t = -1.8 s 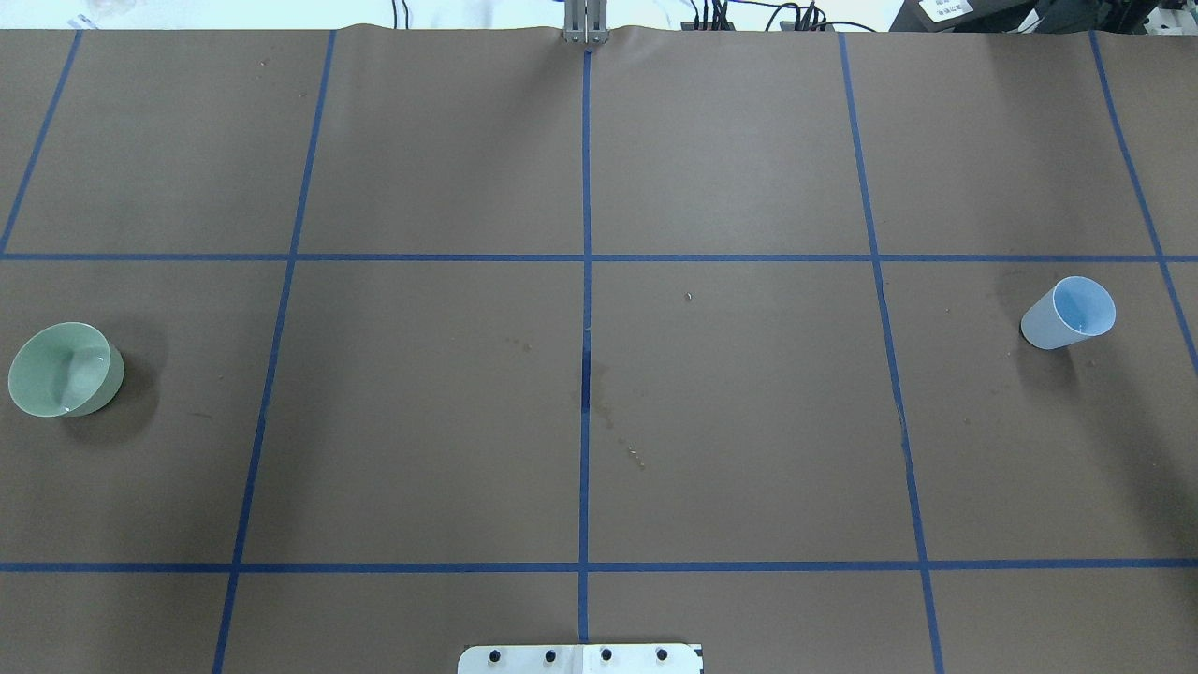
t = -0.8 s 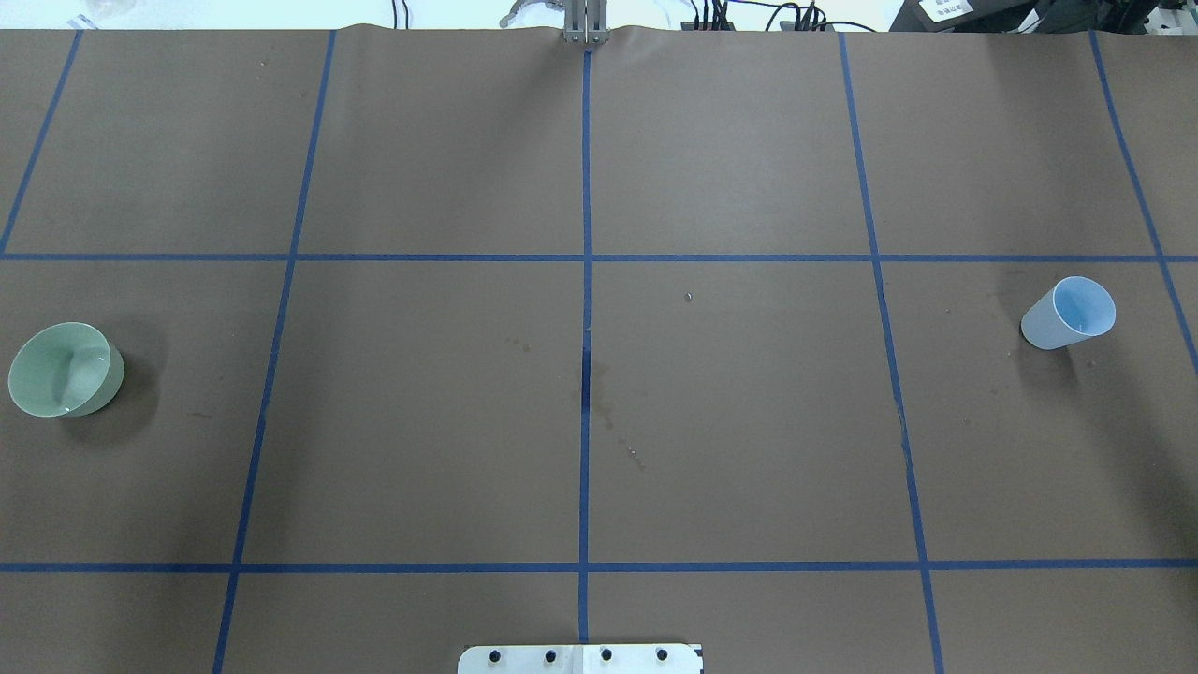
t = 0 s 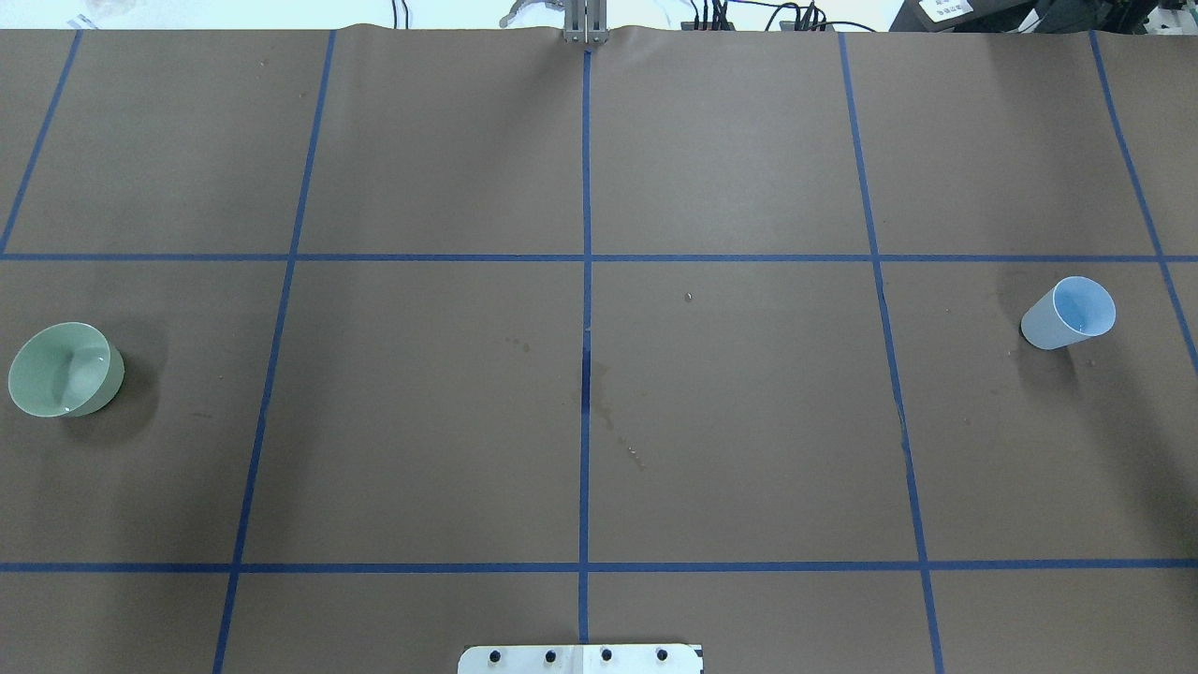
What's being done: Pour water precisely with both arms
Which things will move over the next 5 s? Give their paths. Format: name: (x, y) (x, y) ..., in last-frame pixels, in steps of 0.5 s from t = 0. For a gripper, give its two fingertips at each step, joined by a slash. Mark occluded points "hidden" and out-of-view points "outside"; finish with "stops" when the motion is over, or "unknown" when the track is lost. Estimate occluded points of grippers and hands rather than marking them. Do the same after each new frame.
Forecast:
pale green bowl: (66, 369) (66, 369) (66, 369) (76, 364) (140, 352) (313, 350) (486, 349) (544, 357) (567, 369) (590, 381) (595, 384)
robot's left gripper: outside outside outside/(42, 371) (30, 366)/(55, 371) (96, 340)/(97, 340) (234, 306)/(236, 306) (444, 349)/(446, 349) (542, 383)/(544, 383) (553, 391)/(555, 391) (530, 374)/(579, 365) (500, 315)/(571, 298)

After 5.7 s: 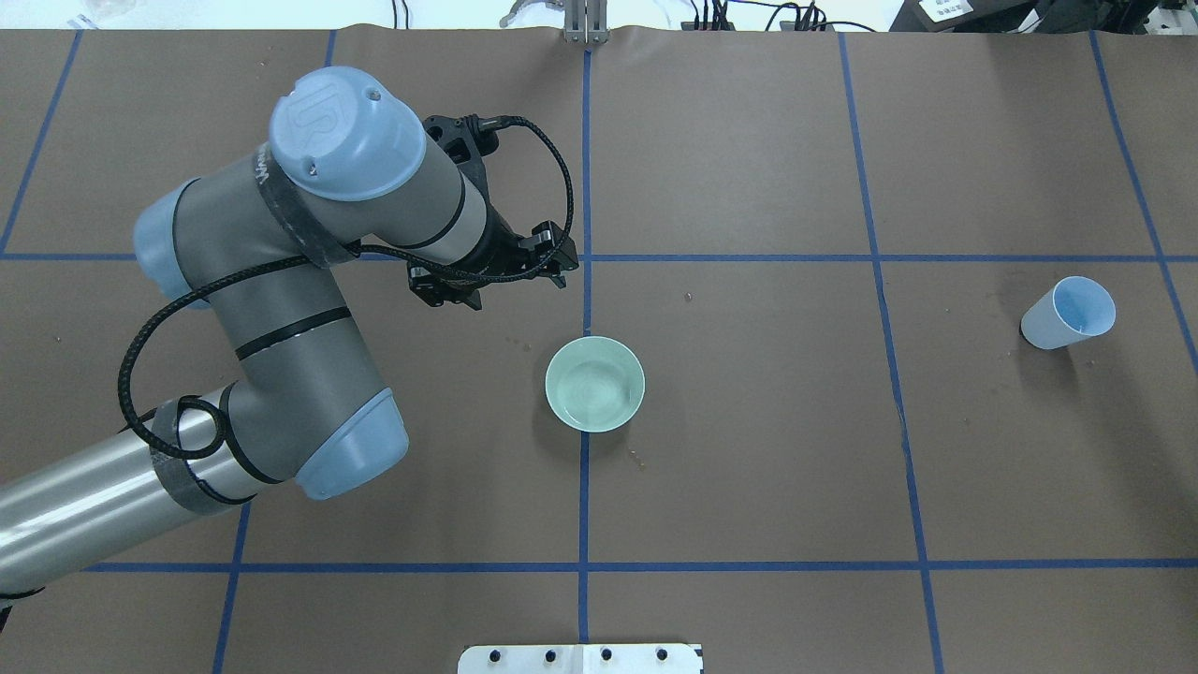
robot's left gripper: (477, 297)/(555, 278) (471, 294)/(549, 275) (457, 293)/(535, 274) (449, 297)/(527, 278) (448, 297)/(525, 279) (447, 296)/(525, 279) (447, 295)/(525, 278) (445, 290)/(522, 273) stops
robot's right gripper: outside outside outside outside outside (1150, 351)/(1185, 312) (1109, 351)/(1144, 312) (1089, 344)/(1126, 306) (1081, 347)/(1116, 310) (1066, 350)/(1100, 312) (1054, 348)/(1088, 309)

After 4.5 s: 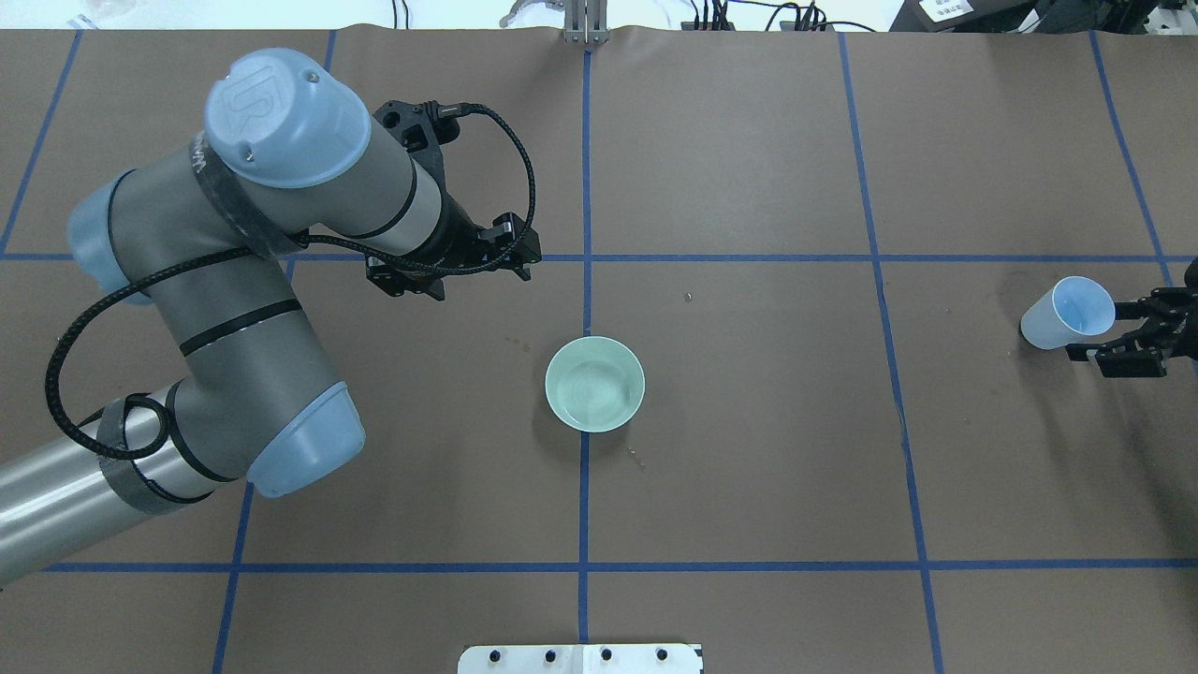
light blue cup: (1069, 313) (1069, 313) (1069, 313) (1069, 313) (1063, 309) (1034, 294) (932, 278) (830, 262) hidden hidden hidden
robot's left gripper: (444, 289)/(522, 272) (437, 293)/(515, 276) (435, 294)/(512, 277) (434, 294)/(511, 278) (433, 294)/(510, 278) (428, 288)/(505, 274) (364, 262)/(441, 254) (283, 246)/(358, 244) (211, 253)/(287, 254) (159, 272)/(238, 269) (157, 278)/(236, 276)
robot's right gripper: (1068, 351)/(1101, 313) (1054, 348)/(1088, 310) (1048, 341)/(1083, 302) (1044, 339)/(1077, 301) (1041, 336)/(1069, 305) (1018, 314)/(1043, 285) (935, 253)/(963, 228) (804, 257)/(840, 230) (708, 336)/(750, 303) (653, 384)/(696, 345) (629, 397)/(666, 353)

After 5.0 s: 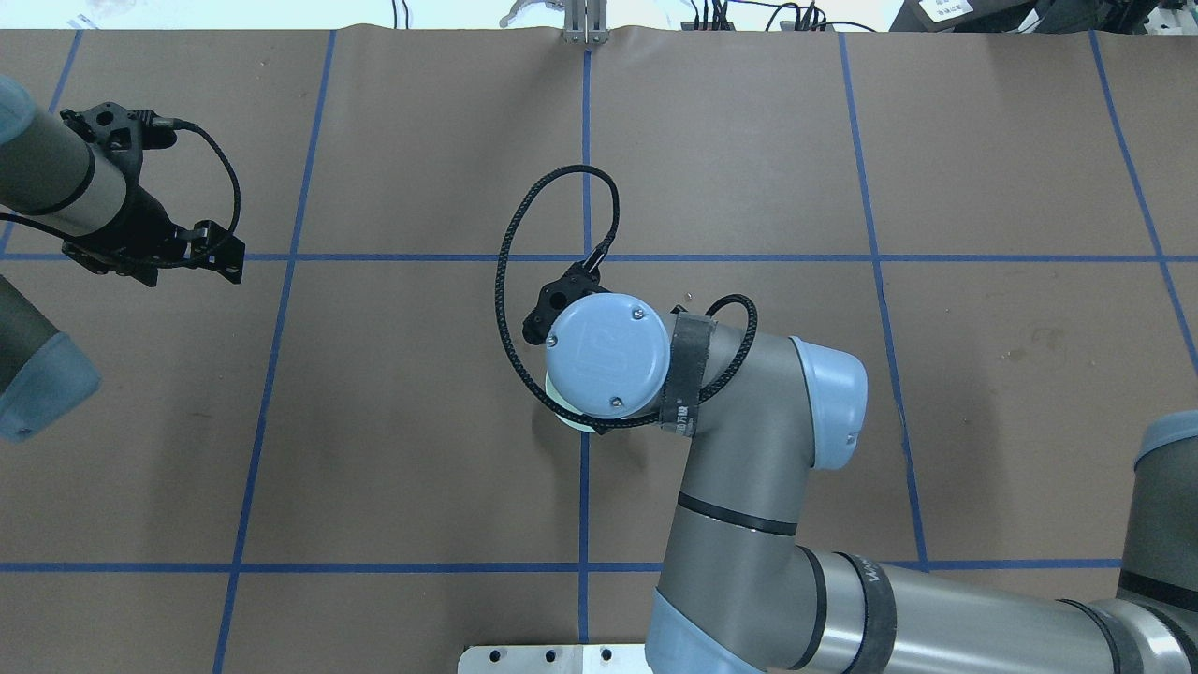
light blue cup: hidden (640, 352) (647, 358) (661, 368) (675, 378) (681, 383) (667, 378) (691, 357) (729, 331) (846, 308) (957, 316)
robot's left gripper: (157, 278)/(236, 276) (163, 277)/(240, 278) (167, 278)/(244, 279) (168, 283)/(243, 285) (163, 284)/(238, 287) (161, 285)/(235, 288) (163, 283)/(237, 287) (172, 277)/(246, 280) (181, 272)/(255, 275) stops
robot's right gripper: (629, 397)/(666, 353) (630, 399)/(663, 353) (656, 401)/(681, 352) (669, 401)/(689, 349) (676, 404)/(692, 352) (679, 406)/(693, 353) (659, 405)/(681, 356) (665, 396)/(706, 355) (705, 365)/(757, 334) (813, 332)/(865, 310) (928, 334)/(972, 318)

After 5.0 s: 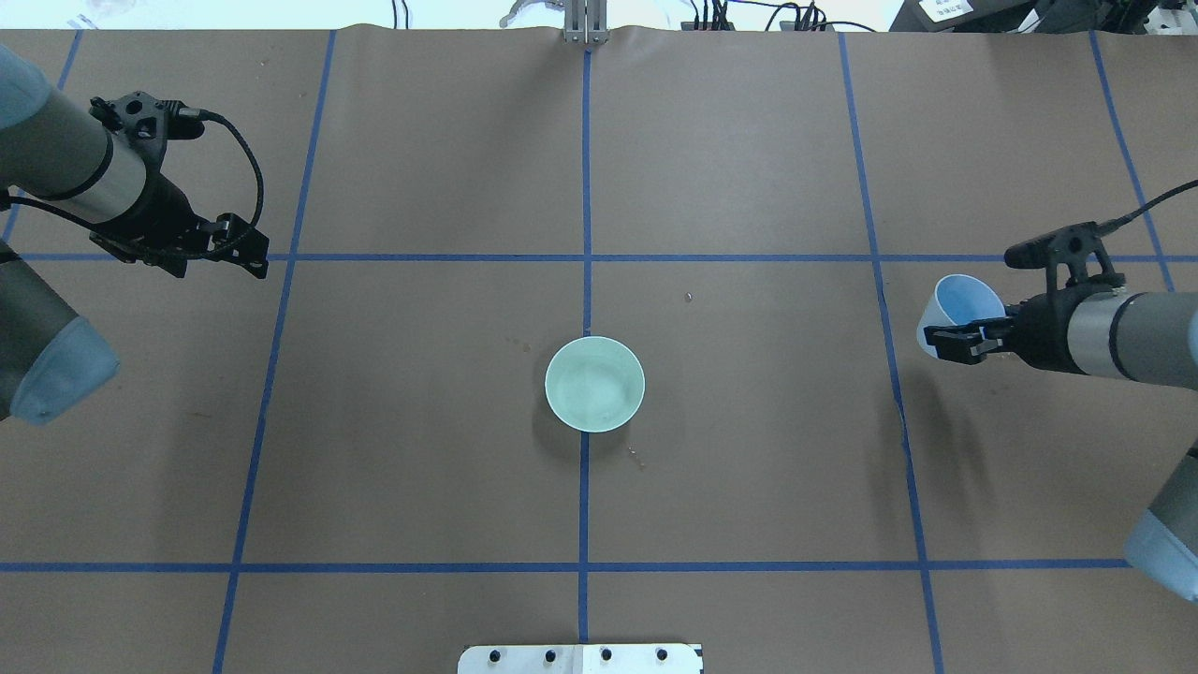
light blue cup: (960, 316) (1043, 334) (1079, 340) (1091, 348) (1094, 351) stops
robot's left gripper: (187, 270)/(261, 271) (191, 268)/(266, 268) (192, 267)/(267, 267) (192, 268)/(267, 268) (194, 266)/(269, 267) (195, 265)/(270, 266) (206, 267)/(281, 265) (296, 296)/(370, 286) (421, 369)/(495, 357) (496, 385)/(562, 378) (509, 395)/(559, 389)
robot's right gripper: (931, 335)/(975, 318) (1016, 348)/(1055, 335) (1051, 354)/(1090, 342) (1063, 363)/(1100, 350) (1062, 365)/(1112, 347) (1091, 379)/(1141, 360) (1125, 403)/(1173, 382) (1181, 412)/outside outside outside (1185, 255)/outside

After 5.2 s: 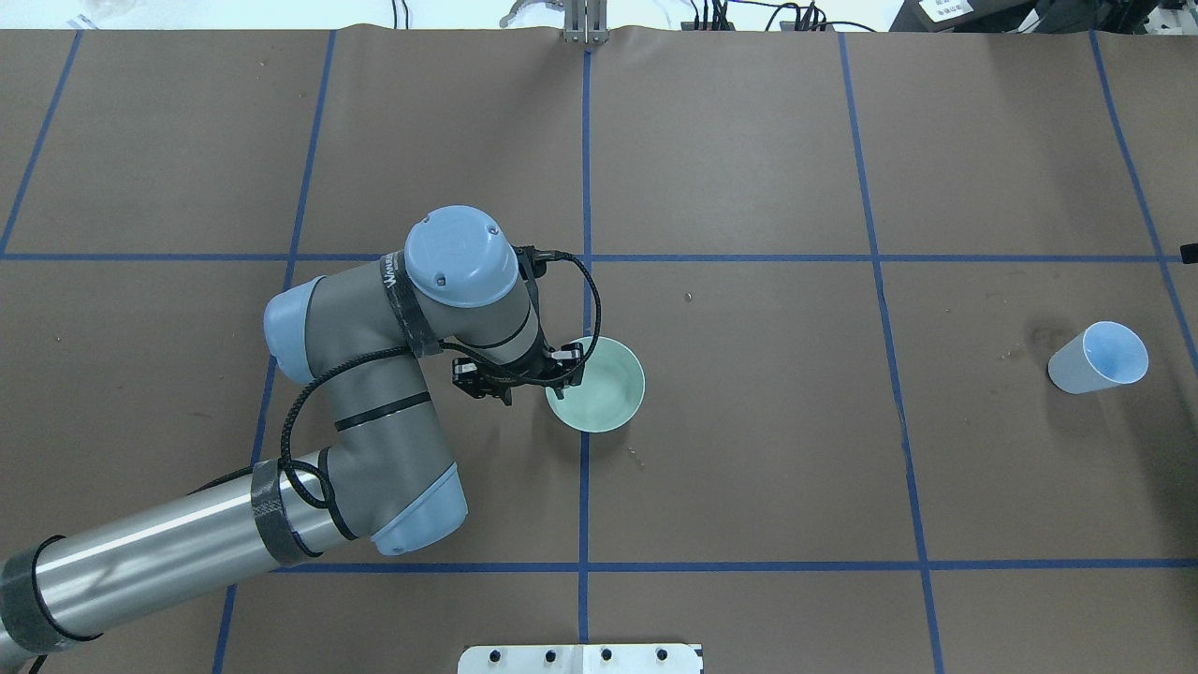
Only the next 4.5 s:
pale green bowl: (595, 384) (593, 390) (587, 373) (503, 321) (367, 302) (238, 314) (114, 326) (109, 334) (105, 345) (105, 346)
robot's left gripper: (513, 398)/(560, 393) (529, 402)/(561, 398) (546, 391)/(548, 390) (466, 315)/(468, 315) (245, 295)/(247, 295) (112, 318)/(113, 318) (70, 321)/(71, 321) (63, 330)/(65, 330) (54, 337)/(60, 338) (4, 321)/(57, 331)
robot's right gripper: (1184, 252)/outside (1185, 250)/outside (1177, 240)/outside (1161, 225)/outside (1169, 200)/outside (1194, 194)/outside stops

